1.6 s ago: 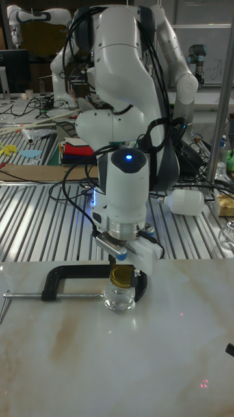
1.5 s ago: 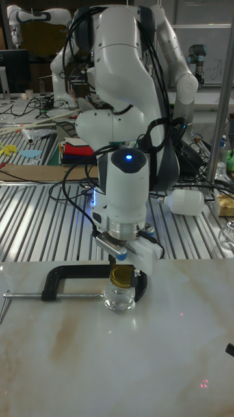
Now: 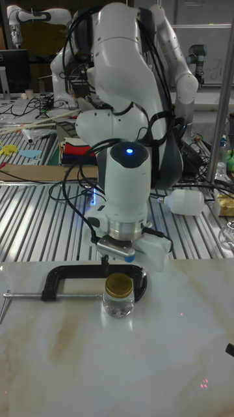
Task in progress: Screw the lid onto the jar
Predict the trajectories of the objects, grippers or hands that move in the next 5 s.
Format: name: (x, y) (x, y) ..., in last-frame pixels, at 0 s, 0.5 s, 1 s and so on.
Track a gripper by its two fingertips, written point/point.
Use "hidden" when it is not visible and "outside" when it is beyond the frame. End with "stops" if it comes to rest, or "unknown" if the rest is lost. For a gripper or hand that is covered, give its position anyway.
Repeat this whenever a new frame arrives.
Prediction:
robot gripper: (105, 275)/(138, 286) (103, 277)/(138, 287) (101, 280)/(138, 287) (99, 282)/(138, 287) (99, 284)/(138, 288) (100, 285)/(138, 288) stops

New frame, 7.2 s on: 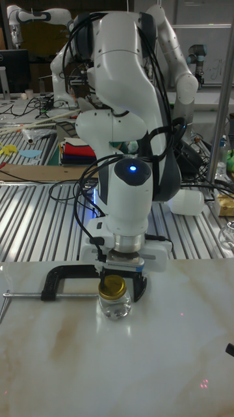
gold metal lid: (112, 287) (116, 289) stops
robot gripper: (102, 287)/(140, 291) (106, 288)/(144, 292) (106, 287)/(145, 291) (104, 285)/(144, 289) (102, 284)/(141, 286) (100, 286)/(139, 286) (99, 289)/(137, 288) (97, 292)/(136, 291) (98, 292)/(136, 290) (98, 292)/(135, 290) (100, 292)/(133, 290)

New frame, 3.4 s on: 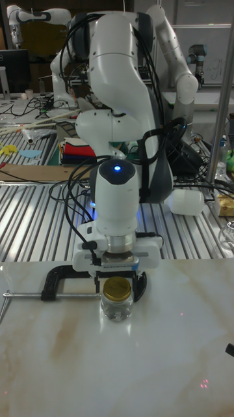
robot gripper: (97, 292)/(136, 291) (97, 292)/(136, 290) (98, 292)/(135, 290) (99, 292)/(133, 290) (101, 292)/(132, 291) (101, 291)/(131, 292) (102, 289)/(130, 294) (103, 286)/(129, 296) (105, 283)/(129, 298) (107, 282)/(127, 299) (110, 281)/(126, 300)

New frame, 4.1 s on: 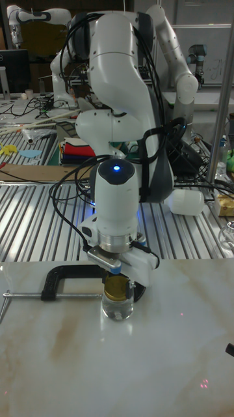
robot gripper: (105, 283)/(128, 298) (108, 281)/(127, 299) (111, 280)/(126, 300) (113, 279)/(124, 301) (115, 279)/(122, 301) (117, 279)/(120, 301) (119, 278)/(118, 301) (118, 277)/(119, 302) (118, 276)/(120, 303) (117, 276)/(121, 304) (114, 276)/(124, 304)

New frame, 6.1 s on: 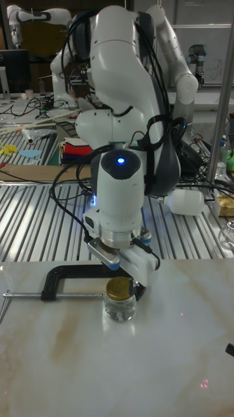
robot gripper: (105, 272)/(132, 295) (103, 271)/(131, 293) (101, 270)/(130, 290) (98, 268)/(129, 287) (99, 270)/(130, 288) (101, 271)/(131, 290) (103, 273)/(132, 292) (104, 275)/(133, 294) (104, 275)/(134, 294) (104, 276)/(135, 295) (104, 282)/(138, 297)

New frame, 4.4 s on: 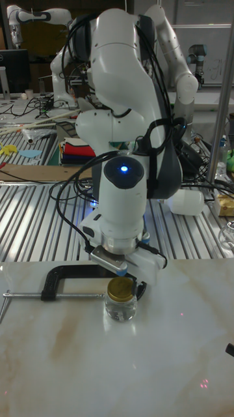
robot gripper: (104, 275)/(134, 294) (104, 281)/(137, 296) (104, 282)/(138, 297) (105, 283)/(139, 296) (105, 283)/(139, 297) (104, 284)/(139, 297) (104, 284)/(138, 297) (104, 285)/(139, 297) (105, 285)/(139, 298) (106, 285)/(138, 297) (108, 285)/(137, 296)

